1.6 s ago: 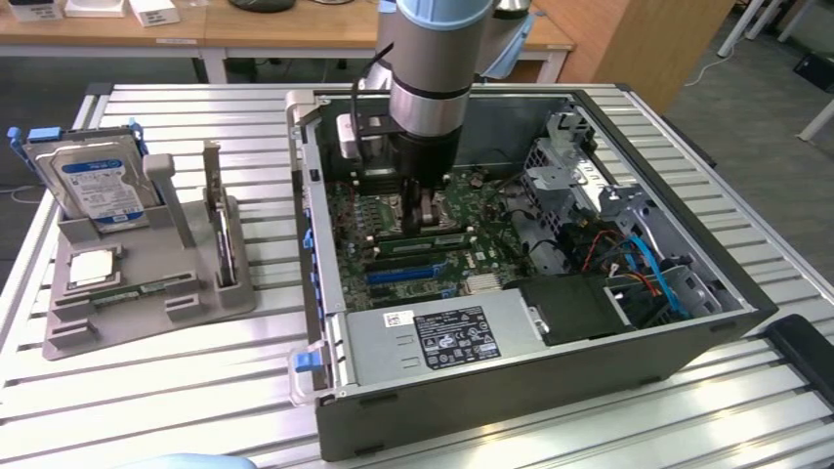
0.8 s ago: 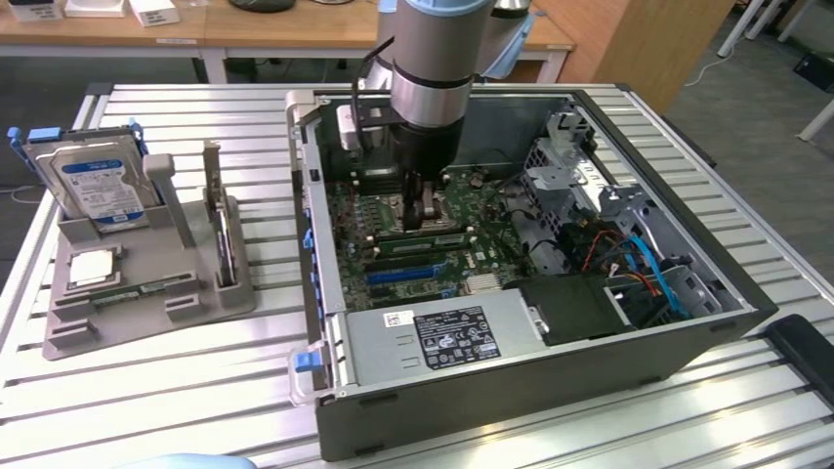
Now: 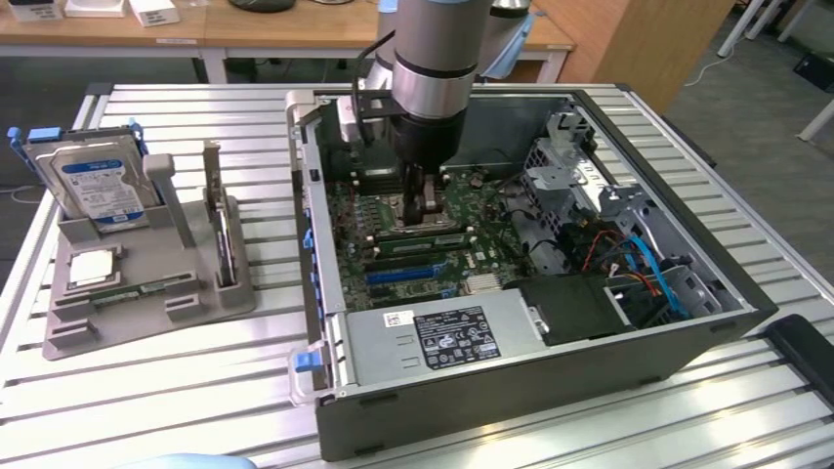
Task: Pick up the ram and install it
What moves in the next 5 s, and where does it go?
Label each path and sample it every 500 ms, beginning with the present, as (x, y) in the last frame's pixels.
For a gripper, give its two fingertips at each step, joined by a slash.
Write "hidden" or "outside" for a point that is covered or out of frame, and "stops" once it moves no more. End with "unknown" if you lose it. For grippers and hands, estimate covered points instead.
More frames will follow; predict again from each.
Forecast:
gripper: (412, 222)/(412, 222) (413, 220)/(413, 220) (414, 218)/(414, 218) (417, 217)/(417, 217) (421, 216)/(421, 216) (426, 215)/(426, 215) (430, 214)/(430, 214) (433, 213)/(433, 213) (435, 212)/(435, 212) stops

